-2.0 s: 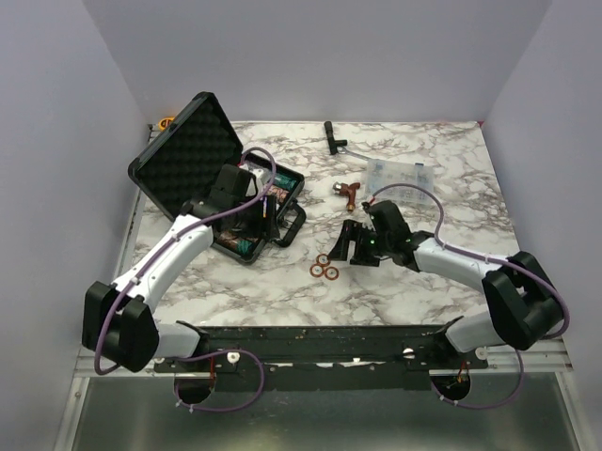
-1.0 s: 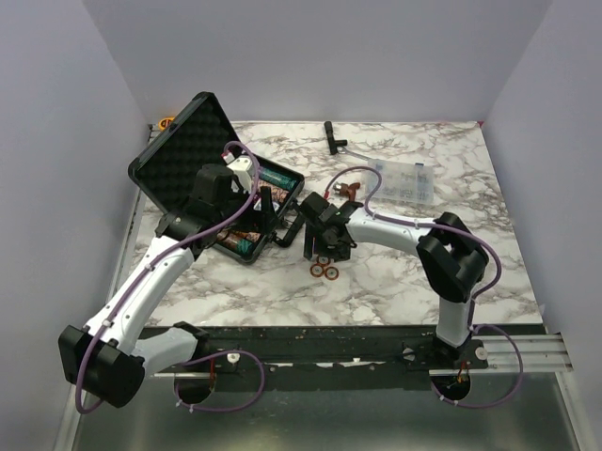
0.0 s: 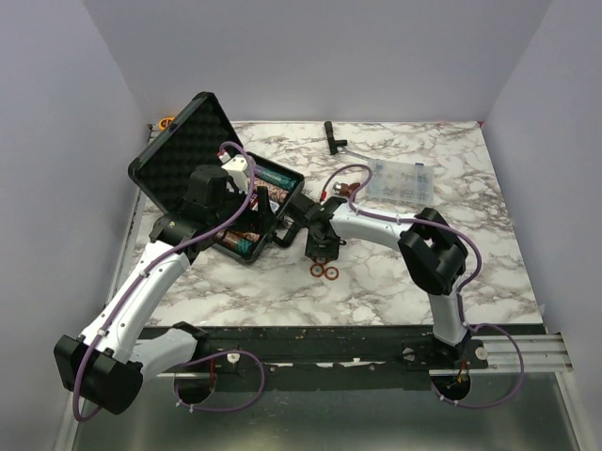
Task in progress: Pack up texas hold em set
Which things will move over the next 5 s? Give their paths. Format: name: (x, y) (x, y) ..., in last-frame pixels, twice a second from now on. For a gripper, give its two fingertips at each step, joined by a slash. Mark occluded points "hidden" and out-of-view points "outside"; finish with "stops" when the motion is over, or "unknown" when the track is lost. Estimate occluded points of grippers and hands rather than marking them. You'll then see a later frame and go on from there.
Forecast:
red poker chip: (321, 260) hidden hidden (320, 246) (318, 245) (317, 245) hidden hidden hidden (245, 228) (245, 230)
robot's left gripper: (249, 213)/(276, 219) (258, 219)/(283, 221) (280, 231)/(296, 221) (305, 235)/(315, 228) (316, 238)/(324, 234) (317, 247)/(320, 246) (311, 242)/(311, 242) (246, 217)/(247, 217) (242, 224)/(243, 224) stops
robot's right gripper: (316, 259)/(328, 260) (321, 257)/(332, 258) (320, 247)/(331, 247) (317, 249)/(327, 246) (315, 249)/(324, 244) (314, 249)/(323, 245) (307, 252)/(327, 242) (321, 253)/(345, 244) (324, 258)/(348, 250) stops

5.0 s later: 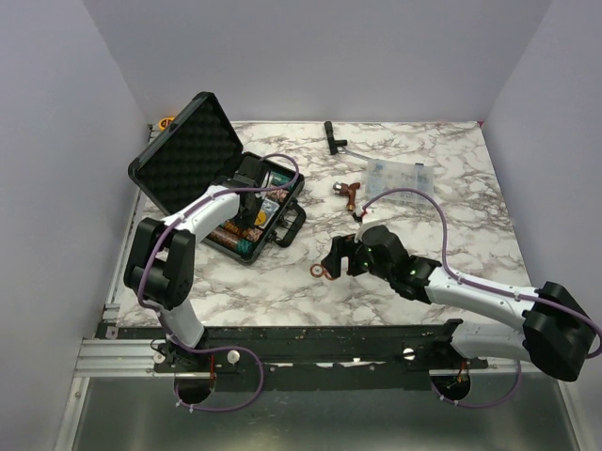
robot's left gripper: (242, 227)/(242, 227) (244, 226)/(244, 226) (246, 228)/(247, 228) (243, 226)/(248, 227) (249, 220)/(259, 222) (254, 229)/(268, 231) (255, 229)/(269, 232) (251, 228)/(272, 232) (250, 228)/(270, 231) (256, 231)/(276, 233) (276, 243)/(292, 239)
robot's right gripper: (323, 261)/(347, 254) (321, 262)/(345, 256) (320, 263)/(344, 256) (318, 267)/(341, 261) (319, 269)/(344, 264) (314, 278)/(342, 272) (319, 281)/(341, 274) (325, 276)/(342, 270) (324, 275)/(337, 269) (326, 273)/(336, 269) (328, 268)/(338, 264)

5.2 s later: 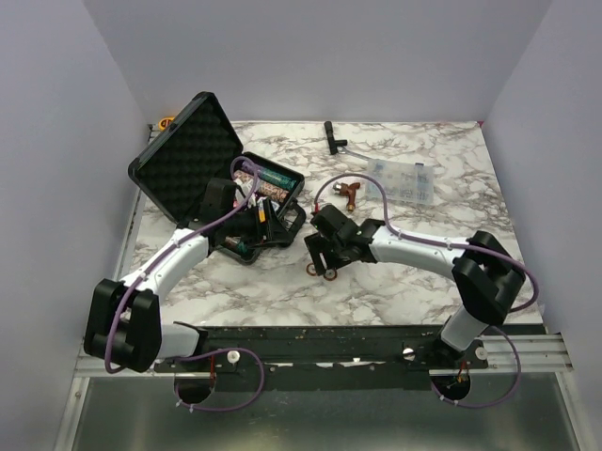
red poker chip: (313, 270) (313, 270) (313, 270) (312, 270) hidden hidden (303, 256) (301, 253) hidden hidden hidden
robot's left gripper: (277, 242)/(292, 238) (258, 231)/(278, 230) (253, 231)/(274, 233) (250, 229)/(271, 231) (250, 231)/(271, 232) (258, 235)/(276, 230) (285, 242)/(296, 233) (296, 249)/(305, 244) (303, 254)/(304, 254) (289, 237)/(289, 237) (246, 224)/(246, 224)
robot's right gripper: (317, 270)/(340, 260) (305, 273)/(329, 262) (304, 275)/(322, 266) (305, 274)/(320, 267) (308, 272)/(318, 267) (309, 264)/(319, 258) (304, 260)/(312, 253) (300, 261)/(308, 254) (298, 260)/(305, 253) (289, 263)/(308, 248) (303, 276)/(321, 263)

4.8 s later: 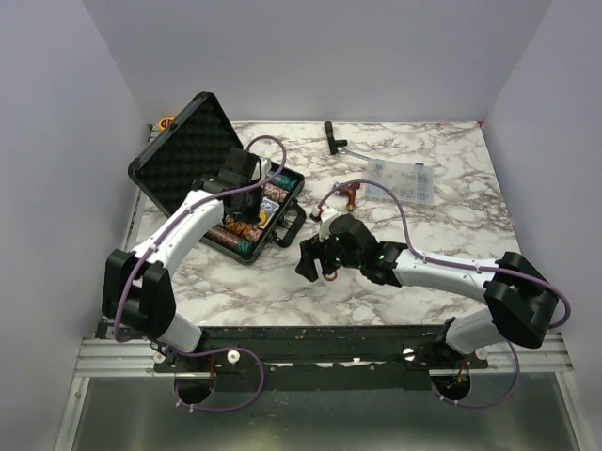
robot's left gripper: (257, 221)/(258, 221) (239, 227)/(240, 227) (240, 228)/(240, 228) (241, 229)/(242, 229) (239, 225)/(239, 225) (238, 224)/(239, 224) (234, 222)/(242, 225) (225, 203)/(253, 206) (238, 206)/(266, 211) (240, 206)/(268, 211) (244, 207)/(272, 211)
robot's right gripper: (296, 270)/(315, 257) (304, 274)/(323, 261) (304, 273)/(322, 262) (305, 276)/(324, 265) (305, 278)/(323, 268) (305, 281)/(323, 271) (306, 282)/(324, 273) (316, 274)/(344, 270) (312, 276)/(338, 273) (316, 277)/(334, 275) (319, 276)/(330, 274)

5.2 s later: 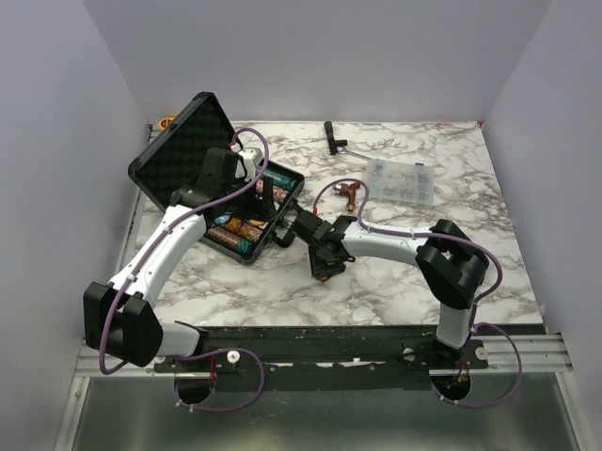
robot's left gripper: (250, 210)/(277, 214) (277, 235)/(297, 231) (273, 232)/(294, 229) (261, 215)/(285, 218) (257, 214)/(281, 217) (256, 215)/(280, 217) (267, 226)/(288, 225) (283, 241)/(300, 235) (308, 245)/(317, 241) (316, 244)/(324, 241) (324, 253)/(329, 252)
robot's right gripper: (320, 275)/(331, 274) (328, 270)/(332, 270) (310, 266)/(336, 260) (314, 277)/(338, 273) (310, 275)/(328, 273) (313, 274)/(325, 273) (322, 273)/(334, 272) (328, 271)/(339, 269) (326, 264)/(337, 263) (322, 257)/(333, 255) (322, 258)/(332, 256)

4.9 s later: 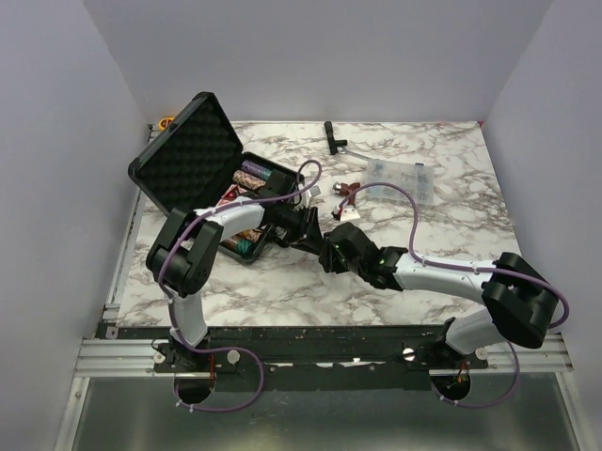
red poker chip: hidden hidden hidden (297, 239) (272, 233) (241, 226) stops
robot's left gripper: (322, 252)/(328, 251) (325, 254)/(328, 254) (327, 257)/(328, 256) (310, 248)/(310, 248) (245, 222)/(245, 222) (239, 226)/(239, 226) (234, 224)/(242, 228) (209, 201)/(231, 202) (240, 214)/(243, 213) (251, 219)/(253, 218) (250, 223)/(252, 222)
robot's right gripper: (322, 258)/(333, 256) (322, 258)/(332, 256) (320, 258)/(330, 256) (316, 253)/(333, 249) (321, 254)/(338, 250) (323, 256)/(340, 252) (323, 257)/(340, 254) (324, 263)/(340, 260) (325, 268)/(341, 265) stops

